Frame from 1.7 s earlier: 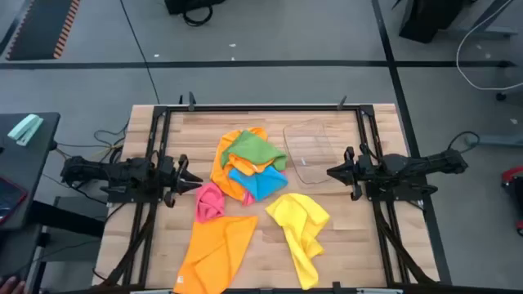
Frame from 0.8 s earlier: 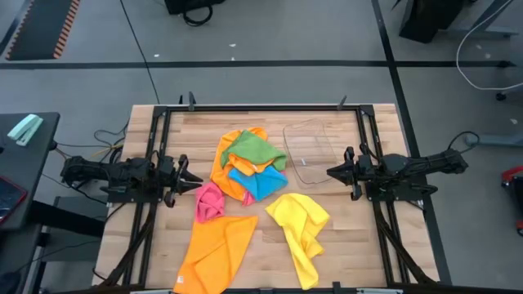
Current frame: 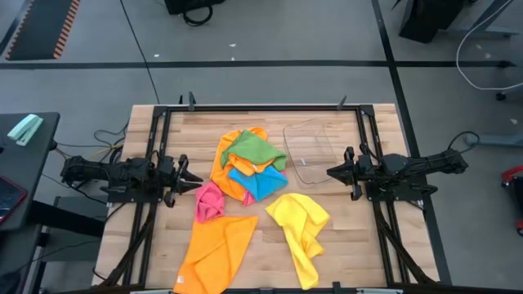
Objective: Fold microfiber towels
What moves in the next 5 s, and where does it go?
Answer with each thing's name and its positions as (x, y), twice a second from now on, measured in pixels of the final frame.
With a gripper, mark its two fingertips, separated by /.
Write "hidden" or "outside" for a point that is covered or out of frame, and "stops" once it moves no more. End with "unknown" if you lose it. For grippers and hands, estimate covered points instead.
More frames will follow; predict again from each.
robot's left gripper: (203, 181)/(202, 186) (206, 175)/(205, 179) (209, 177)/(208, 180) (205, 157)/(205, 157) (194, 139)/(193, 139) (216, 146)/(217, 147) (229, 174)/(230, 176) (223, 210)/(224, 213) (211, 218)/(211, 222) (200, 169)/(201, 171) (202, 205)/(202, 210)
robot's right gripper: (326, 173)/(326, 170) (326, 173)/(326, 170) (326, 173)/(326, 170) (326, 172)/(326, 170) (341, 145)/(340, 144) (339, 132)/(339, 131) (302, 148)/(303, 147) (286, 164)/(287, 162) (286, 168)/(286, 166) stops

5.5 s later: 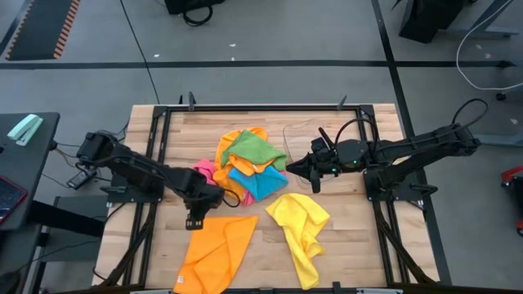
orange microfiber towel: (214, 253) (214, 253) (211, 249) (203, 238) (199, 228) (202, 217) (208, 210) (228, 211) (234, 210) stops
robot's left gripper: (201, 212)/(200, 220) (199, 215)/(197, 224) (194, 220)/(194, 220) (184, 204)/(184, 205) (189, 193)/(189, 193) (210, 189)/(210, 190) (220, 188)/(220, 188) (238, 184)/(238, 185) (221, 190)/(221, 190) (231, 180)/(231, 180) (226, 190)/(226, 202)
robot's right gripper: (286, 169)/(286, 167) (286, 169)/(286, 167) (286, 169)/(287, 168) (285, 176)/(285, 174) (279, 187)/(279, 185) (269, 187)/(270, 185) (259, 191)/(260, 187) (255, 187)/(256, 181) (256, 191)/(256, 185) (262, 192)/(262, 186) (277, 176)/(278, 170)

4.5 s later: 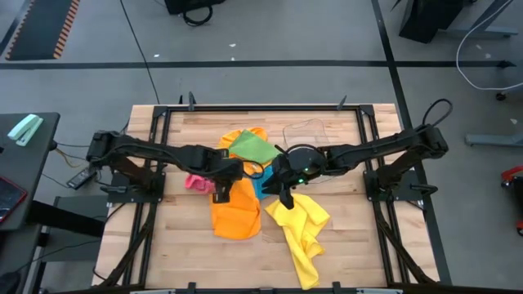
orange microfiber towel: (235, 208) (235, 208) (235, 208) (235, 208) (235, 208) (235, 213) (233, 221) (233, 224) (233, 225) (234, 228) (240, 236)
robot's left gripper: (231, 180)/(231, 180) (226, 190)/(226, 202) (221, 224)/(216, 235) (222, 238)/(218, 246) (222, 234)/(218, 241) (219, 249)/(219, 250) (224, 271)/(224, 271) (223, 270)/(223, 271) (223, 271)/(223, 271) (223, 273)/(223, 273) (222, 283)/(222, 284)
robot's right gripper: (262, 192)/(262, 186) (277, 176)/(278, 170) (273, 178)/(274, 172) (273, 182)/(274, 177) (274, 194)/(274, 188) (276, 203)/(276, 197) (272, 233)/(270, 224) (268, 241)/(265, 231) (269, 240)/(265, 230) (270, 236)/(270, 235) (288, 238)/(288, 237)

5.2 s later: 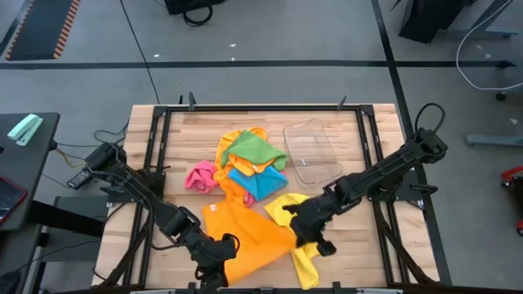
orange microfiber towel: (244, 239) (261, 254) (255, 241) (249, 207) (243, 162) (240, 155) (247, 200) (254, 230) (258, 241) (263, 251) (264, 249)
robot's left gripper: (226, 290)/(226, 291) outside (214, 246)/(214, 246) (214, 197)/(214, 197) (214, 121)/(214, 122) (208, 148)/(208, 149) (202, 231)/(202, 231) (215, 290)/(215, 291) outside outside (224, 280)/(224, 280)
robot's right gripper: (299, 251)/(299, 251) (312, 264)/(312, 263) (298, 233)/(297, 233) (278, 193)/(278, 193) (267, 122)/(267, 121) (275, 157)/(275, 156) (289, 226)/(289, 225) (305, 260)/(304, 260) (313, 267)/(312, 267) (293, 244)/(293, 244) (286, 225)/(286, 225)

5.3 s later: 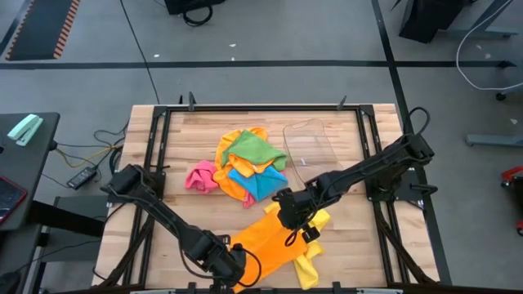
robot's left gripper: (226, 274)/(226, 275) (225, 263)/(225, 264) (223, 258)/(224, 265) (217, 259)/(218, 268) (216, 265)/(216, 272) (218, 269)/(218, 276) (228, 260)/(228, 269) (230, 259)/(227, 268) (231, 260)/(227, 267) (229, 263)/(227, 266) (227, 264)/(222, 273)
robot's right gripper: (286, 226)/(286, 226) (286, 227)/(286, 227) (282, 225)/(282, 224) (278, 224)/(278, 223) (276, 221)/(276, 220) (277, 215)/(276, 210) (279, 213)/(277, 205) (280, 210)/(278, 202) (281, 211)/(280, 203) stops

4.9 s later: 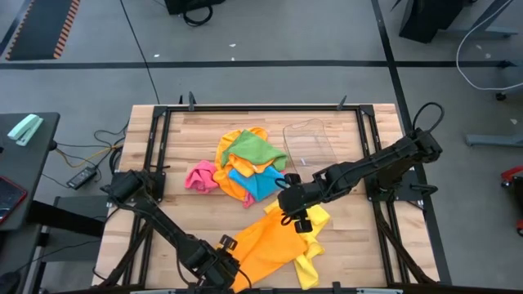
robot's left gripper: (228, 264)/(224, 271) (230, 258)/(225, 267) (229, 260)/(227, 264) (228, 265)/(228, 266) (224, 271)/(225, 272) (227, 260)/(228, 262) (224, 254)/(225, 258) (219, 251)/(222, 258) (239, 251)/(240, 261) (237, 260)/(237, 272) (232, 258)/(232, 266)

